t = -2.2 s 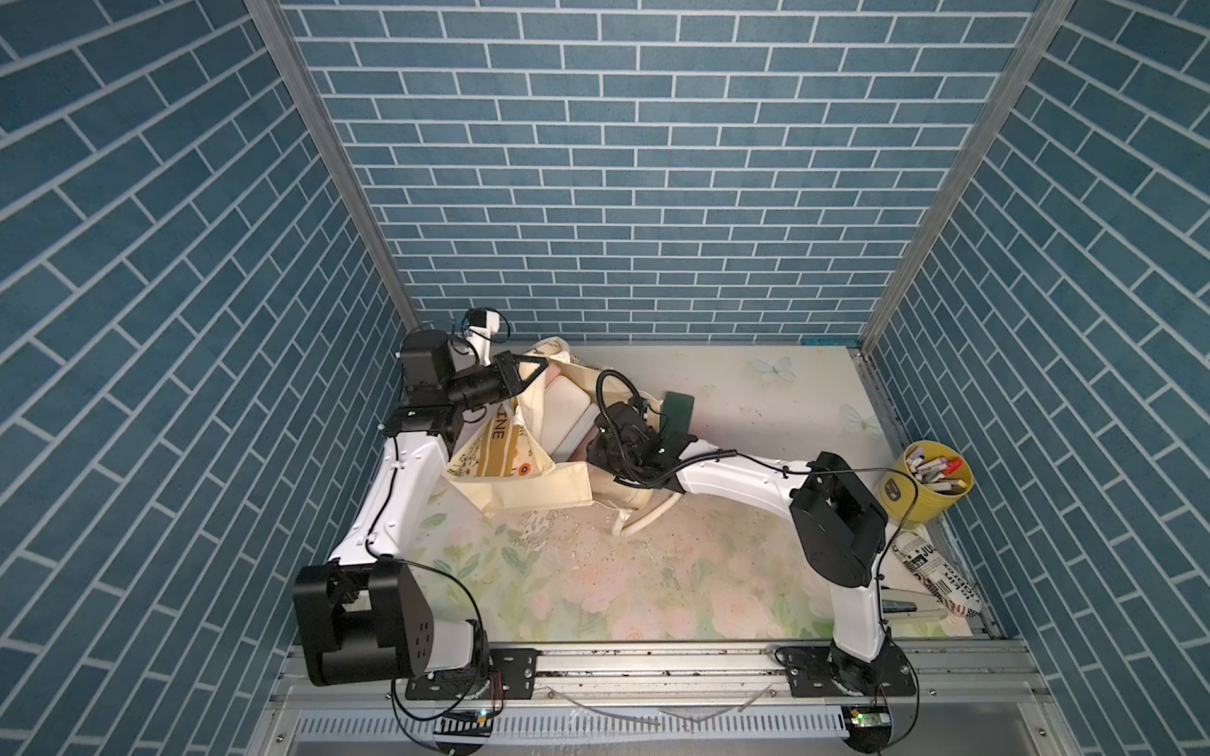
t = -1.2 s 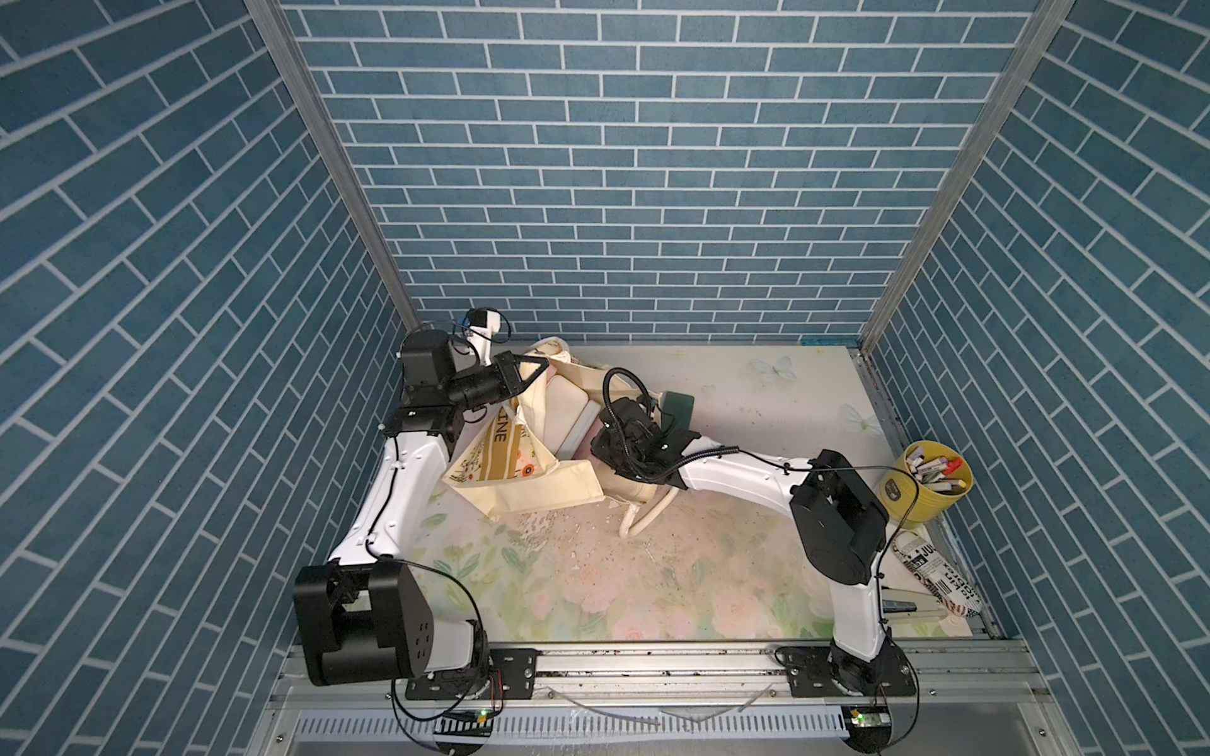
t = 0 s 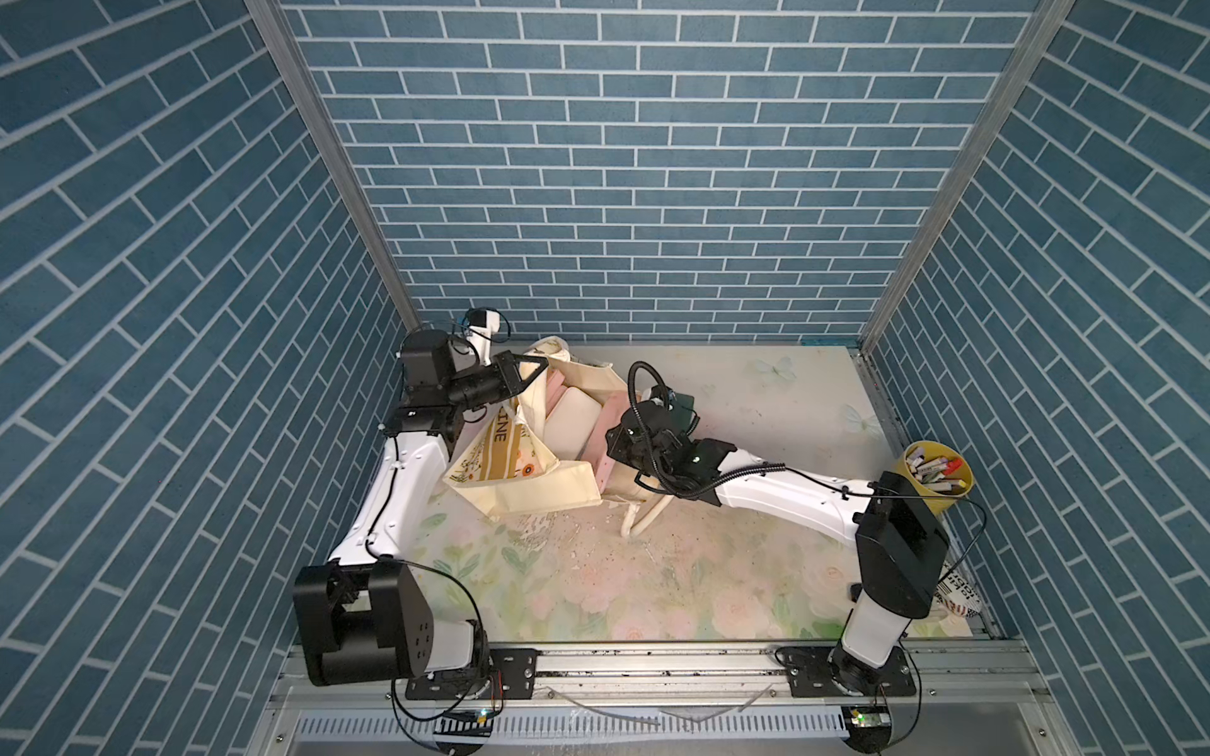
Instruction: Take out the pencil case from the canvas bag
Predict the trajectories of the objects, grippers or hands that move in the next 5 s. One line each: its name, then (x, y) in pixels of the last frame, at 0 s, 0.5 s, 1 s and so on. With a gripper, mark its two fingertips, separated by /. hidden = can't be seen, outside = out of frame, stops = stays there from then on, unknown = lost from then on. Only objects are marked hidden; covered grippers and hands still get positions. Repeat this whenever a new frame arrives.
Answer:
pink hard pencil case: (603, 442) (607, 440) (601, 432) (607, 416) (628, 392) (676, 370) (735, 359) (771, 387) (768, 389) (758, 387) (753, 393)
robot's right gripper: (607, 434)/(618, 439) (609, 435)/(620, 439) (602, 430)/(611, 432) (615, 415)/(625, 413) (632, 396)/(642, 394) (683, 368)/(695, 368) (734, 357)/(745, 360) (781, 379)/(791, 387) (772, 380)/(779, 389) stops

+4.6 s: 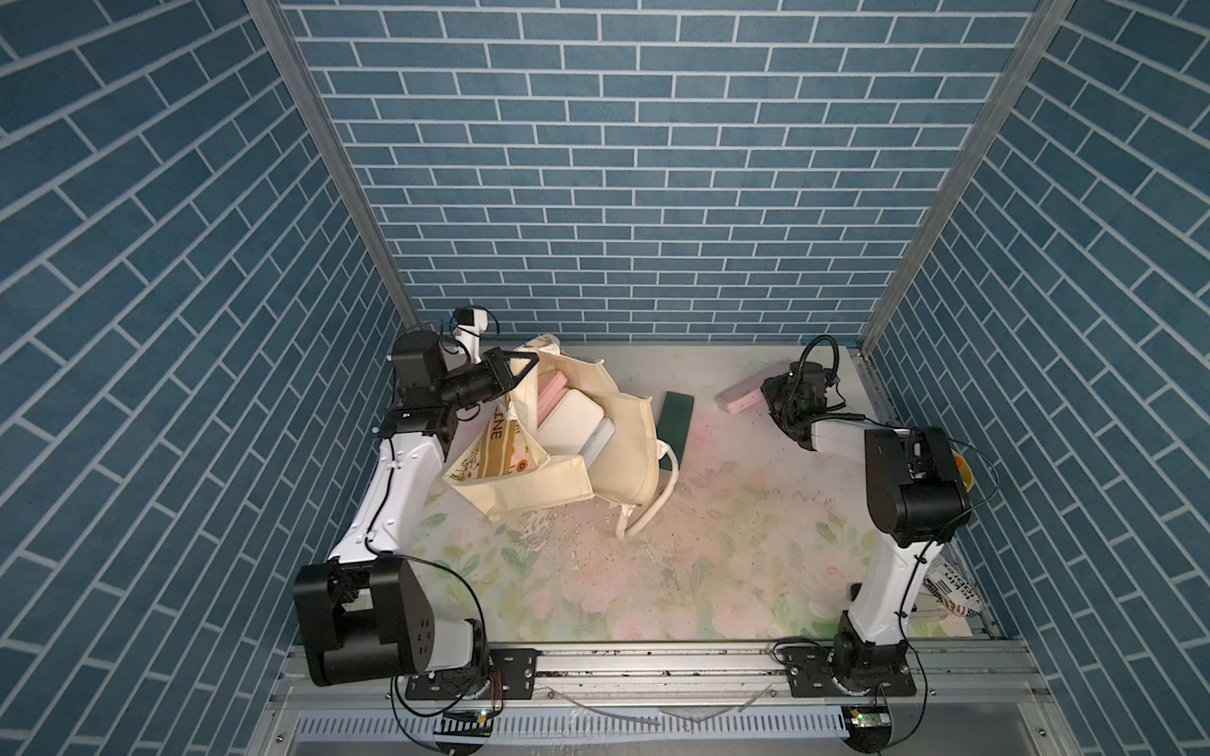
robot's right gripper: (767, 380)/(772, 392) (773, 373)/(781, 391) (753, 371)/(764, 388) (689, 369)/(706, 378) (600, 414)/(618, 410) (581, 444)/(600, 439) (596, 444)/(617, 447) (591, 441)/(612, 449) stops

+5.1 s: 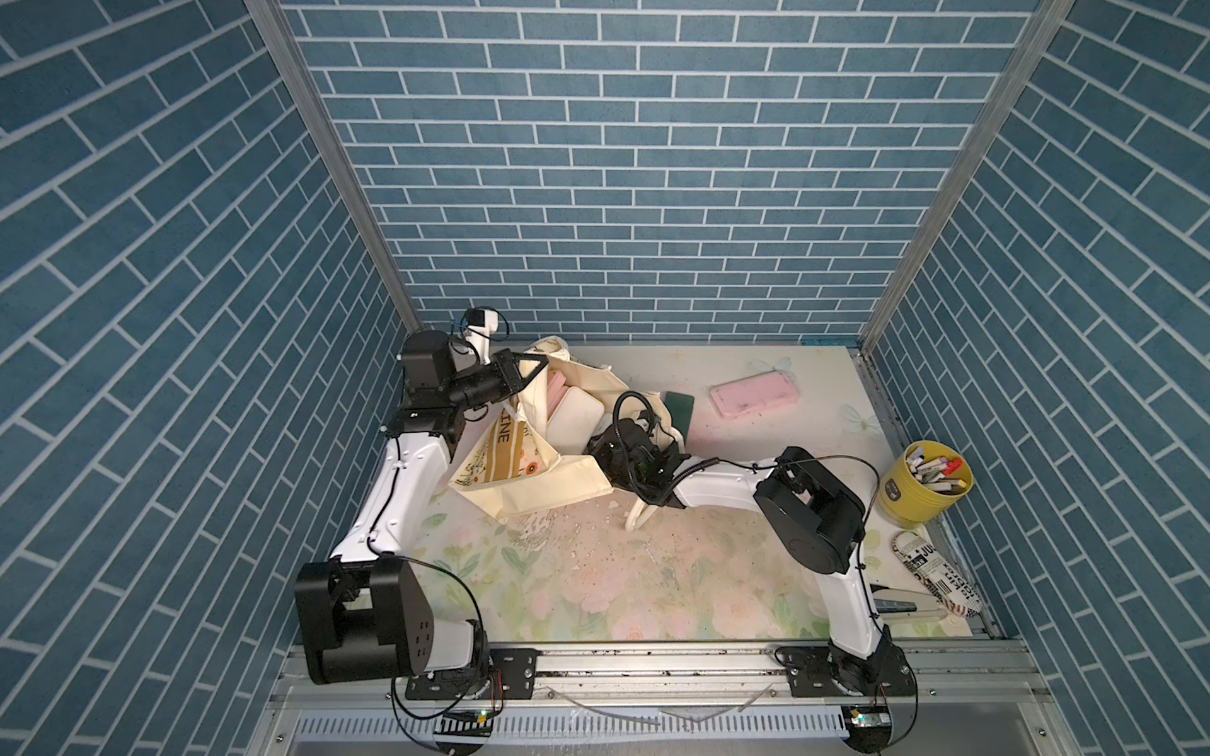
robot's right gripper: (590, 440)/(602, 452) (591, 438)/(598, 446) (602, 435)/(610, 442) (603, 434)/(612, 441) (593, 423)/(603, 430) (599, 424)/(609, 430) (610, 421)/(621, 427) (598, 423)/(608, 429) (593, 432)/(602, 438) (585, 440)/(597, 449) (587, 440)/(595, 447)

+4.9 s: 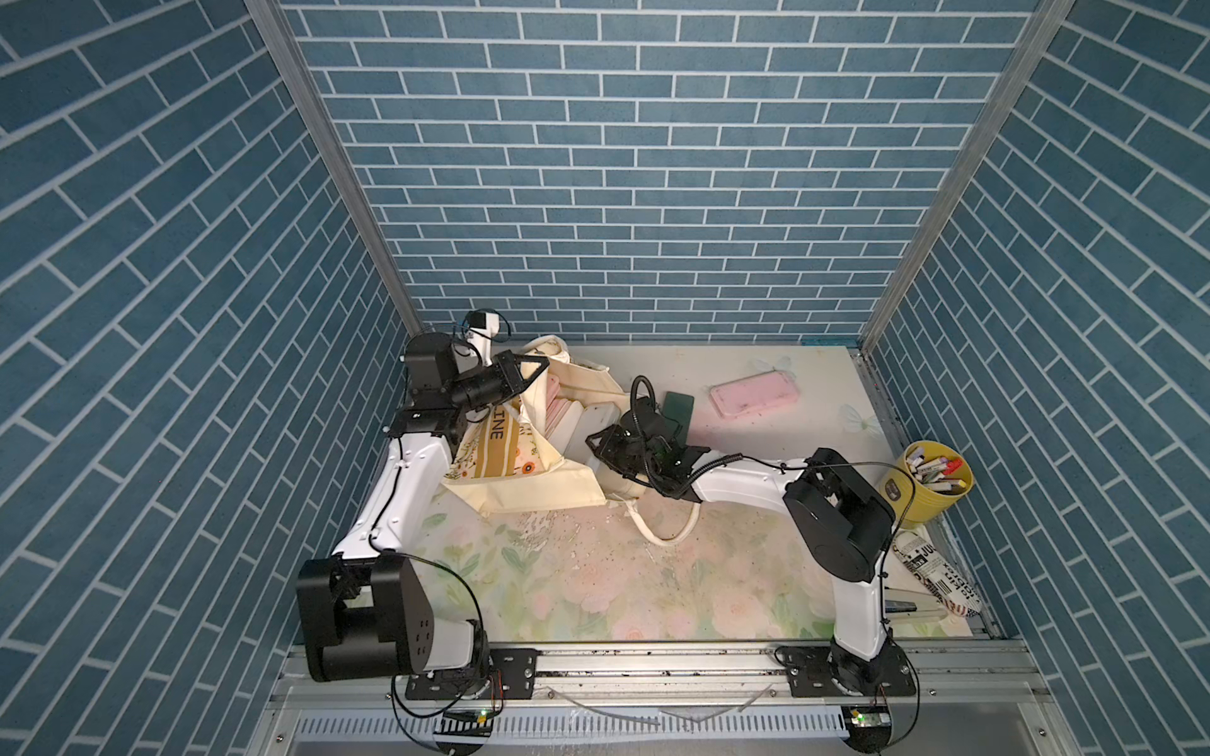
light blue pencil case: (586, 444) (589, 435) (594, 434) (615, 426) (654, 403) (689, 392) (745, 400) (746, 427) (747, 442) stops
robot's right gripper: (586, 441)/(595, 447) (590, 429)/(599, 434) (595, 427)/(605, 427) (617, 422)/(625, 417) (657, 402)/(666, 398) (689, 386)/(699, 385) (750, 397)/(760, 404) (753, 425)/(761, 434) (755, 434)/(763, 444) stops

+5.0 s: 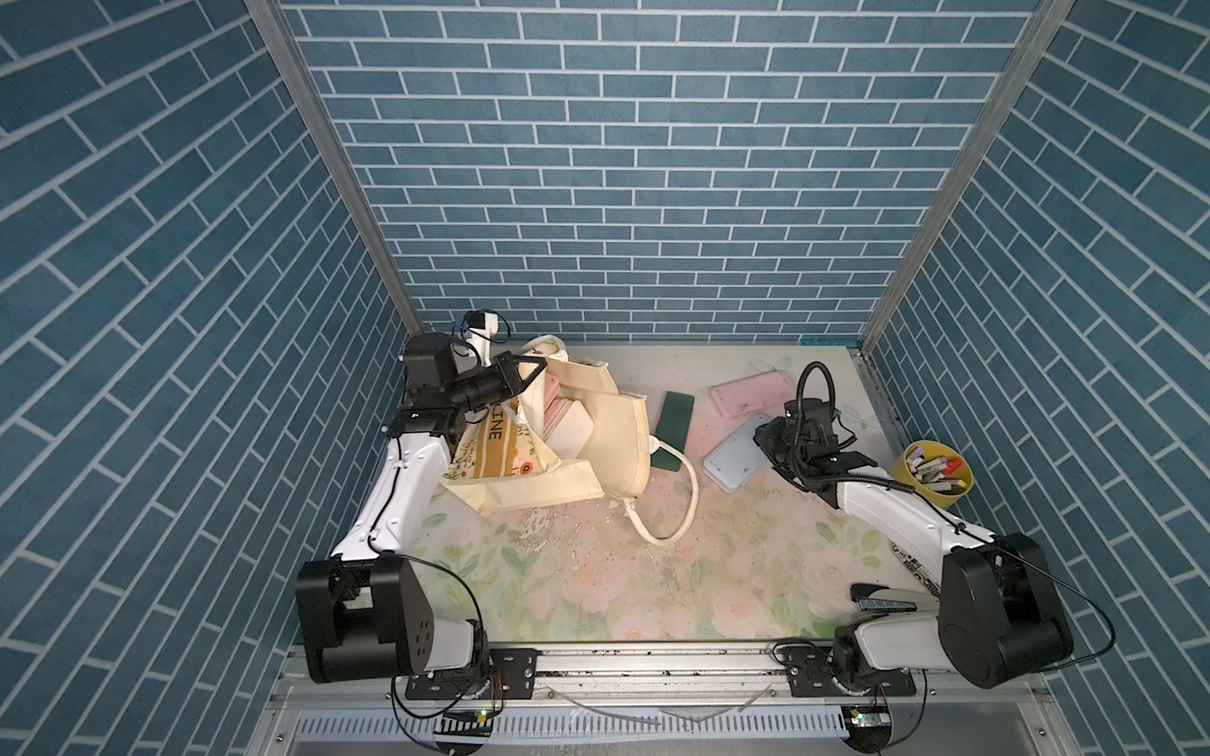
robot's right gripper: (757, 429)/(771, 446) (673, 407)/(688, 409) (603, 462)/(615, 452) (592, 458)/(606, 450) (602, 444)/(618, 439) (587, 431)/(604, 432) (569, 437)/(594, 441) (570, 431)/(602, 450) (569, 431)/(594, 453) (561, 440)/(586, 443) (534, 440)/(559, 434)

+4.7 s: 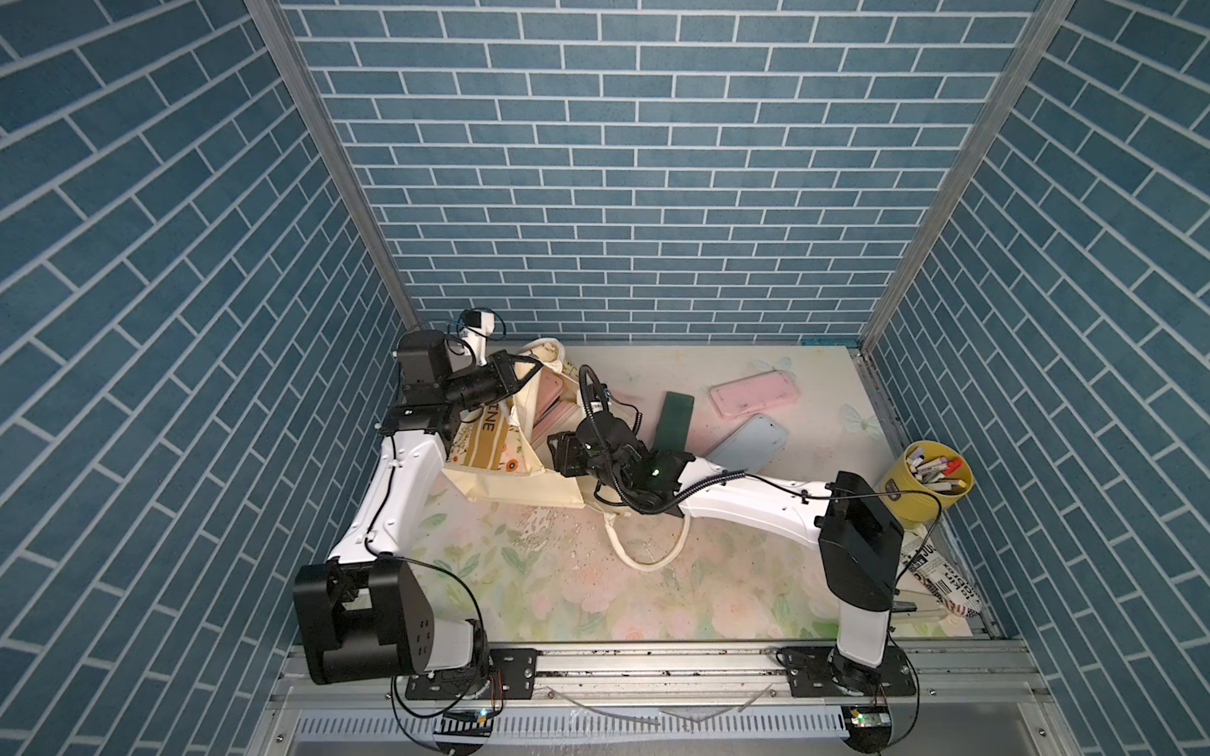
cream canvas bag: (535, 440) (539, 444) (542, 448) (545, 451) stops
robot's right gripper: (547, 441)/(573, 439) (534, 454)/(557, 439) (581, 515)/(588, 482) (576, 486)/(582, 447) (550, 483)/(555, 443) (555, 487)/(557, 449) (570, 499)/(570, 464) (580, 513)/(580, 479) (578, 505)/(576, 482) stops

